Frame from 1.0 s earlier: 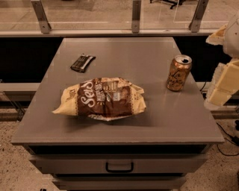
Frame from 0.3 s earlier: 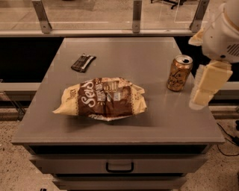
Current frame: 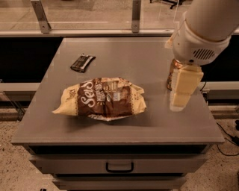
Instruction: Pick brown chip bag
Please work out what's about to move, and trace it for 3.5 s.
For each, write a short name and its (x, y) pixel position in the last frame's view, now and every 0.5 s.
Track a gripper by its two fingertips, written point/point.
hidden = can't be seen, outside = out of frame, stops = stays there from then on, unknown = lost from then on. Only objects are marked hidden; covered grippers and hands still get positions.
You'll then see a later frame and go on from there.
robot gripper: (177, 110)/(175, 89) (153, 113)/(151, 91) (136, 116)/(133, 92) (126, 118)/(124, 93) (122, 120)/(119, 94) (122, 116)/(120, 99) (122, 111)/(120, 100) (122, 107)/(121, 98)

